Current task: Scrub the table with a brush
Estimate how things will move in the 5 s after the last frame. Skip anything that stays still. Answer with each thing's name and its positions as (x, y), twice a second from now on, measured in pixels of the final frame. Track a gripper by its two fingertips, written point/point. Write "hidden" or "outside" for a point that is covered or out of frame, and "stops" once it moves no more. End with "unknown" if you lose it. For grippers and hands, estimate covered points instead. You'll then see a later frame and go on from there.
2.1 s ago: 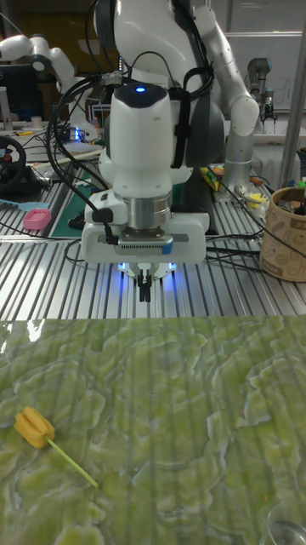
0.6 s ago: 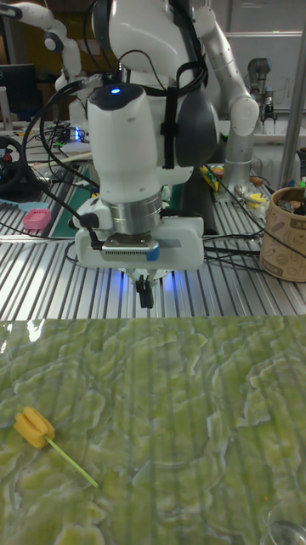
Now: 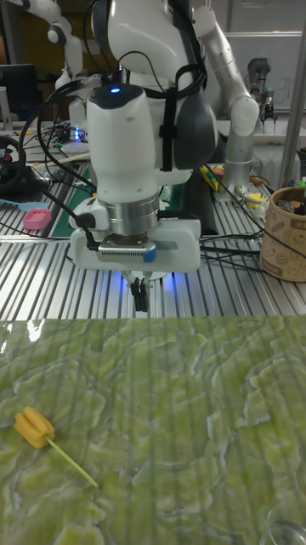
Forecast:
robot gripper: (139, 310)/(145, 311) (139, 310)/(145, 311) (139, 310)/(145, 311) (134, 318)/(139, 320) (121, 341)/(127, 342) (108, 364)/(114, 364) (100, 380)/(106, 380) (94, 392)/(100, 392) (89, 401)/(96, 401) (81, 412)/(87, 412) (73, 423)/(79, 423)

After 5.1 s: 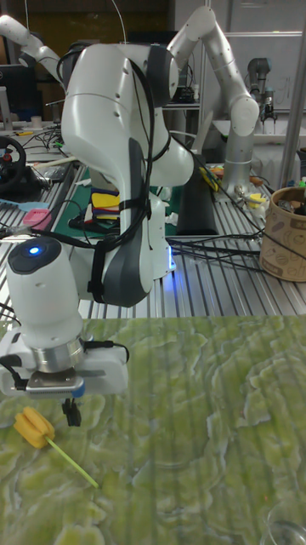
robot gripper: (71, 425)/(77, 425) (70, 425)/(77, 425) (68, 425)/(78, 425) (62, 426)/(81, 426) (56, 426)/(85, 427) (50, 427)/(88, 428) (45, 428)/(92, 429) (41, 431)/(94, 432) (41, 443)/(94, 443) (41, 454)/(94, 453) (42, 461)/(95, 459)

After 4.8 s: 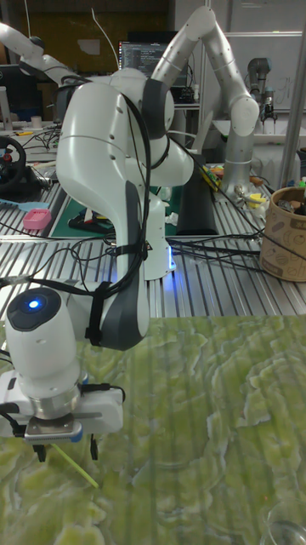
yellow tulip with green stem: (50, 442) (50, 442) (50, 442) (53, 440) (62, 439) (70, 439) (67, 440) (67, 443) (68, 444) (82, 446) (101, 443)
robot gripper: (42, 461)/(95, 459) (42, 462)/(95, 459) (43, 463)/(95, 459) (53, 462)/(85, 460) (64, 461)/(74, 461) (66, 461)/(73, 461) (61, 464)/(68, 465) (59, 467)/(66, 468) (59, 469)/(66, 470) (72, 471)/(79, 472) (91, 467)/(98, 469)

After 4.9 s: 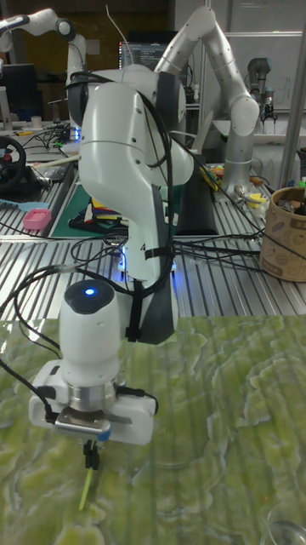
yellow tulip with green stem: (98, 444) (114, 440) (130, 436) (135, 435) (142, 439) (139, 442) (135, 445) (132, 446) (127, 444) (109, 442) (89, 441)
robot gripper: (88, 468)/(96, 469) (103, 463)/(110, 465) (118, 459)/(124, 461) (122, 458)/(129, 461) (126, 462)/(132, 465) (124, 466)/(131, 468) (122, 469)/(129, 472) (120, 471)/(127, 473) (114, 469)/(121, 471) (96, 467)/(103, 469) (77, 466)/(84, 468)

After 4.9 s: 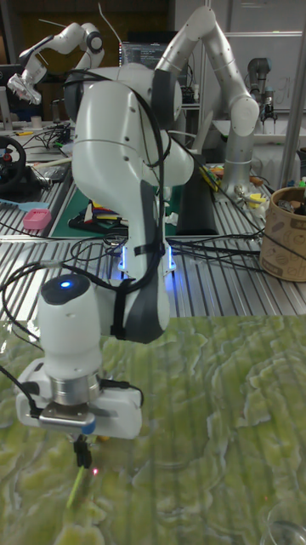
yellow tulip with green stem: (93, 441) (76, 441) (70, 439) (71, 439) (71, 438) (71, 438) (85, 434) (105, 432) (130, 430) (155, 429) (157, 437)
robot gripper: (80, 466)/(87, 468) (63, 466)/(71, 467) (57, 464)/(64, 466) (58, 463)/(64, 465) (58, 463)/(65, 465) (59, 463)/(66, 465) (72, 459)/(80, 460) (93, 456)/(100, 458) (117, 454)/(124, 456) (142, 453)/(149, 455) (144, 461)/(151, 464)

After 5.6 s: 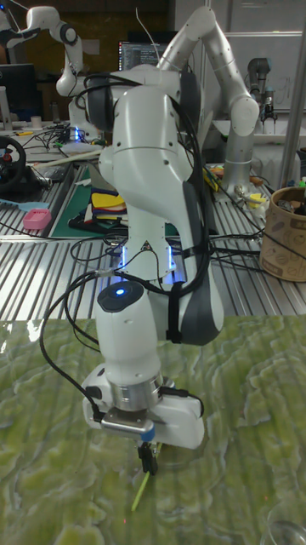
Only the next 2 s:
yellow tulip with green stem: (160, 446) (136, 444) (112, 442) (97, 443) (86, 443)
robot gripper: (146, 472)/(153, 475) (124, 470)/(131, 472) (101, 468)/(108, 469) (87, 468)/(94, 470) (77, 469)/(85, 470)

